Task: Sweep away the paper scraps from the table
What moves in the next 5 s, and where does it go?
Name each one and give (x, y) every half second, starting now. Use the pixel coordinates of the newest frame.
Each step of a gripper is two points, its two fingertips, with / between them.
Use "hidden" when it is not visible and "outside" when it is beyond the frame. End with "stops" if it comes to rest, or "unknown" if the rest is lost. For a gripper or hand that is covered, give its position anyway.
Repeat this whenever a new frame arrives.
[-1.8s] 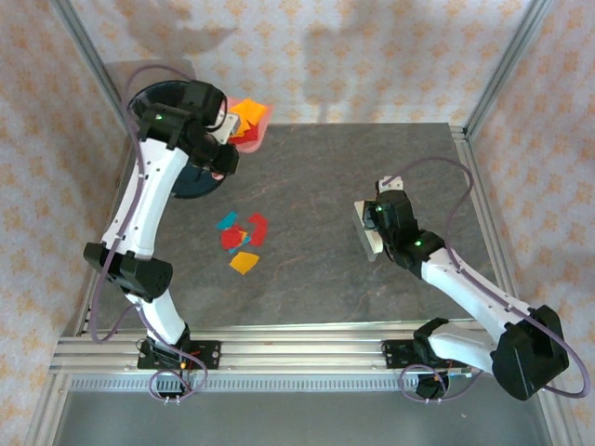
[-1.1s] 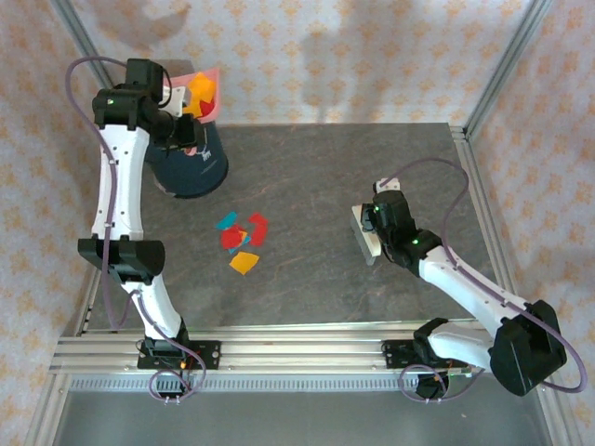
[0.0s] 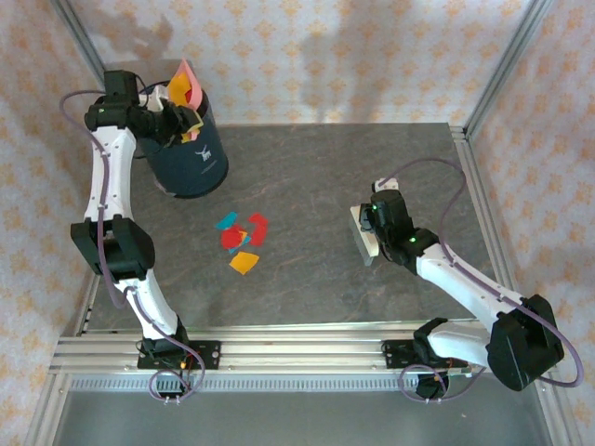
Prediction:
pink dustpan: (184, 93) (185, 93) (182, 87) (179, 84) (177, 83) (174, 82) (170, 113) (162, 151) (162, 160) (165, 167) (184, 172)
cream hand brush: (367, 232) (367, 232) (367, 232) (367, 232) (360, 233) (354, 234) (305, 226) (249, 223) (242, 228) (249, 228) (286, 221)
large yellow paper scrap: (244, 262) (244, 262) (244, 262) (244, 262) (244, 262) (244, 262) (244, 262) (244, 262) (244, 262) (253, 260) (282, 255)
red paper scrap: (258, 234) (258, 234) (258, 234) (258, 234) (258, 234) (258, 234) (258, 234) hidden hidden (269, 230) (302, 225)
small red paper scrap: (258, 219) (258, 219) (258, 219) (258, 219) (258, 219) (258, 219) hidden (258, 219) (258, 219) (268, 218) (301, 216)
large yellow paper scrap: (179, 85) (177, 90) (170, 91) (171, 93) hidden hidden hidden hidden hidden hidden hidden
red paper scrap: (188, 97) (184, 95) (176, 87) (170, 85) hidden hidden hidden hidden hidden hidden hidden
robot's left gripper: (197, 129)/(200, 124) (202, 127)/(204, 121) (201, 115)/(201, 109) (201, 106)/(199, 100) (199, 102)/(195, 95) (198, 105)/(196, 99) (193, 152)/(198, 148) (173, 194)/(180, 192) (171, 204)/(178, 202) (173, 209)/(180, 207) (186, 212)/(193, 210)
robot's right gripper: (367, 206)/(374, 206) (367, 206)/(373, 206) (367, 206)/(373, 206) (367, 206)/(373, 206) (367, 206)/(373, 206) (360, 207)/(366, 207) (319, 198)/(324, 198) (263, 192)/(267, 193) (247, 202)/(251, 204) (260, 202)/(265, 204) (305, 197)/(309, 200)

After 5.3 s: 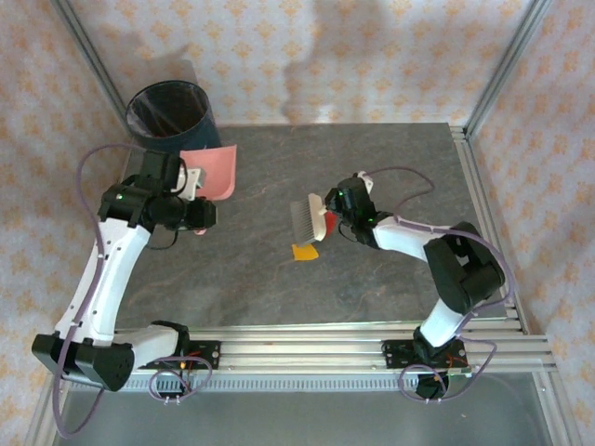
pink dustpan: (206, 177) (253, 195) (282, 220) (295, 258) (301, 277) (307, 278) (314, 271) stops
cream hand brush: (312, 217) (341, 214) (344, 207) (366, 217) (373, 229) (365, 233) (357, 236) (353, 244) (363, 236) (377, 221) (388, 210)
large yellow paper scrap: (305, 251) (329, 247) (334, 247) (334, 247) (334, 247) (334, 247) (332, 249) (328, 257) (325, 259) stops
blue paper scrap: hidden hidden hidden (344, 202) (344, 202) (344, 202) (343, 203) (341, 211) stops
rounded red paper scrap: hidden hidden hidden (341, 216) (341, 216) (340, 216) (338, 218) hidden (337, 231) stops
red paper scrap: (328, 225) (351, 229) (355, 229) hidden (355, 230) hidden hidden hidden (343, 246) stops
small red paper scrap: (328, 216) (352, 216) (359, 214) (366, 216) hidden hidden hidden hidden hidden hidden (363, 215)
narrow blue paper scrap: hidden hidden hidden (344, 227) (344, 227) (343, 227) (341, 228) hidden (334, 244) stops
small yellow paper scrap: hidden hidden hidden hidden (351, 222) hidden hidden hidden (338, 240) stops
robot's left gripper: (205, 218)/(212, 217) (237, 233)/(244, 235) (254, 252)/(260, 256) (265, 284)/(270, 289) (265, 298)/(270, 303) (275, 296)/(280, 301) (282, 285)/(287, 290) stops
robot's right gripper: (332, 195)/(337, 198) (358, 190)/(363, 193) (362, 182)/(367, 185) (377, 192)/(383, 193) (372, 205)/(379, 204) (358, 209)/(365, 207) (350, 208)/(356, 206) (340, 218)/(346, 216) (352, 211)/(357, 209) (392, 195)/(398, 195) (385, 190)/(391, 190)

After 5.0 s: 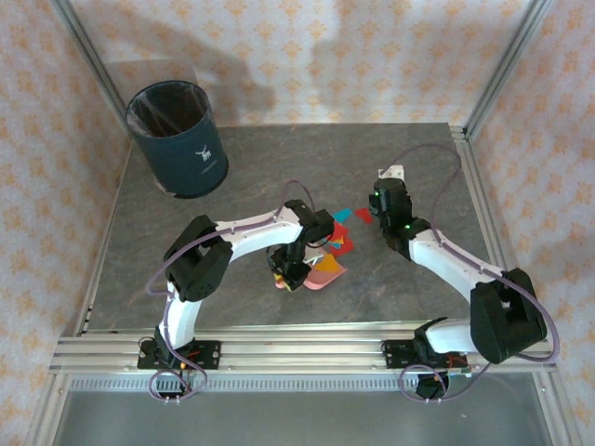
cream hand brush: (388, 210) (367, 215) (359, 229) (350, 243) (356, 236) (365, 225) (351, 224) (345, 226) (347, 229) (352, 230) (344, 230)
large yellow paper scrap: (326, 263) (328, 262) (321, 263) (315, 264) (312, 264) (310, 265) (309, 265) (309, 265) (310, 265) (309, 266) (305, 270)
blue paper scrap: (341, 215) (339, 215) hidden hidden hidden (324, 231) (324, 231) (322, 234) (319, 239) (319, 243) (318, 245)
rounded red paper scrap: (337, 231) (337, 231) (331, 238) (325, 245) (322, 245) (319, 245) (319, 244) (317, 246) (315, 248) stops
red paper scrap: (343, 246) (343, 246) (337, 251) (331, 256) (327, 260) (324, 262) (323, 264) (323, 263) (323, 262) (320, 262) (317, 265)
small red paper scrap: (363, 215) (355, 215) hidden hidden hidden (324, 253) (323, 253) (322, 253) (320, 254) (316, 254) (314, 255)
narrow blue paper scrap: (334, 244) (334, 244) (326, 249) (319, 255) hidden hidden hidden hidden hidden hidden hidden
small yellow paper scrap: (338, 240) (338, 240) (332, 246) (325, 252) hidden hidden hidden hidden hidden hidden hidden
robot's right gripper: (385, 190)/(392, 190) (362, 192)/(368, 190) (344, 207)/(349, 204) (335, 219)/(340, 216) (343, 217)/(348, 214) (360, 200)/(366, 198) (343, 198)/(349, 196) (328, 206)/(333, 204) (331, 212)/(336, 210) (346, 203)/(352, 201) (339, 203)/(345, 201)

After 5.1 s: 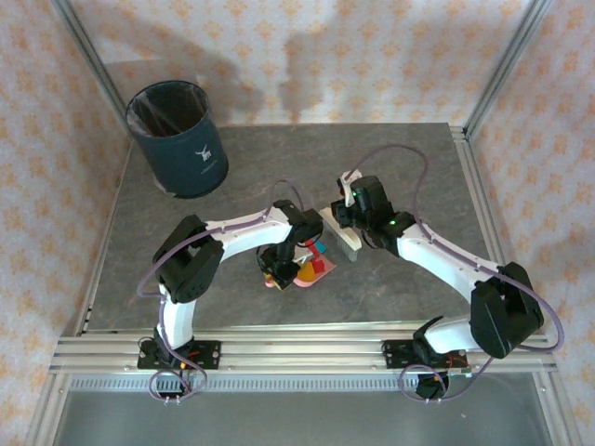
pink dustpan: (305, 265) (308, 262) (309, 260) (310, 259) (310, 259) (309, 251) (302, 223) (294, 196) (270, 158) (243, 119) (213, 103)
cream hand brush: (341, 230) (335, 243) (345, 239) (345, 240) (341, 243) (358, 228) (364, 231) (370, 234) stops
large yellow paper scrap: (305, 271) (311, 268) (312, 266) (312, 266) (312, 266) (312, 258) (305, 231) (298, 204) (276, 165) (249, 125) (225, 107)
blue paper scrap: (318, 245) (315, 247) (314, 251) (313, 253) (313, 253) (313, 244) (305, 216) (298, 189) (273, 148) (244, 106) (216, 90)
rounded red paper scrap: (311, 250) (308, 251) hidden hidden hidden hidden hidden (289, 178) (263, 145) (233, 106) (206, 96)
red paper scrap: (317, 266) (316, 262) (315, 260) (314, 259) (314, 259) (314, 251) (307, 224) (301, 197) (277, 157) (249, 115) (223, 98)
narrow blue paper scrap: hidden hidden hidden hidden hidden (306, 253) (298, 227) (290, 201) (267, 165) (241, 127) (218, 111)
small yellow paper scrap: hidden hidden hidden hidden hidden hidden hidden (284, 197) (261, 167) (235, 129) (212, 111)
robot's left gripper: (274, 282)/(279, 286) (277, 278)/(282, 282) (279, 275)/(284, 279) (280, 276)/(284, 280) (280, 276)/(285, 280) (281, 269)/(286, 273) (276, 252)/(282, 257) (269, 224)/(275, 227) (247, 191)/(254, 194) (224, 156)/(231, 157) (208, 142)/(215, 142)
robot's right gripper: (336, 204)/(342, 203) (327, 214)/(332, 212) (337, 212)/(342, 210) (344, 209)/(350, 208) (334, 215)/(340, 213) (361, 200)/(367, 199) (373, 203)/(380, 203) (369, 209)/(375, 208) (367, 210)/(373, 210) stops

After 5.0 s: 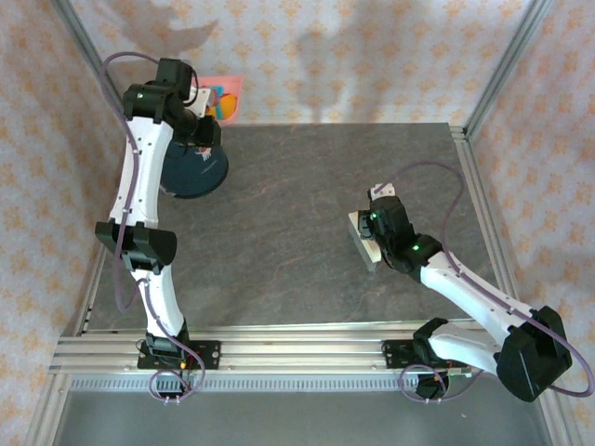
pink dustpan: (213, 103) (204, 95) (196, 87) (192, 80) (189, 77) (185, 75) (181, 75) (176, 75) (175, 77) (177, 82) (178, 86)
large yellow paper scrap: (225, 107) (212, 98) (199, 88) (192, 80) (187, 82) (179, 86) hidden hidden hidden hidden hidden
blue paper scrap: (216, 90) (202, 86) (188, 83) (181, 77) (178, 81) hidden hidden hidden hidden hidden hidden
rounded red paper scrap: (206, 96) (197, 94) (188, 91) (184, 85) (182, 87) hidden hidden hidden hidden hidden hidden
red paper scrap: (223, 98) (210, 95) (197, 92) (191, 85) (189, 86) hidden hidden hidden hidden hidden hidden
robot's left gripper: (208, 141)/(215, 141) (203, 129)/(208, 127) (208, 123)/(212, 118) (210, 109)/(212, 103) (212, 106)/(212, 99) (210, 97)/(208, 90) (210, 98)/(207, 92) (204, 95)/(199, 89) (201, 91)/(196, 85) (207, 106)/(204, 99) (203, 116)/(204, 110)

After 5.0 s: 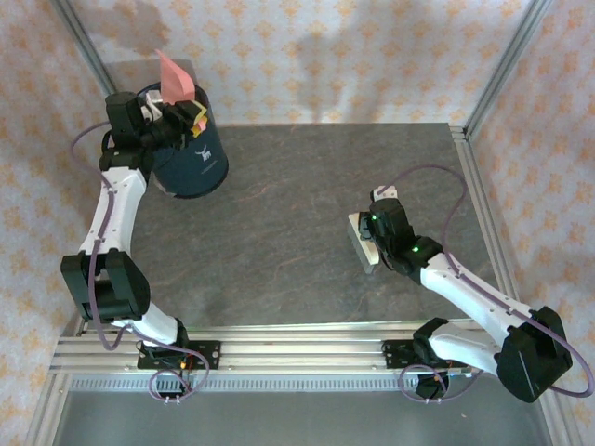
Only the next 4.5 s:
pink dustpan: (178, 86) (198, 114) (217, 141) (246, 163) (276, 185) (292, 203) (292, 208) (292, 213) stops
robot's left gripper: (203, 116)/(204, 110) (199, 137)/(204, 134) (210, 177)/(217, 177) (231, 192)/(238, 195) (256, 210)/(262, 213) (268, 223)/(273, 226) (269, 230)/(275, 233) (268, 233)/(274, 236) (267, 235)/(273, 239) (262, 237)/(273, 244)

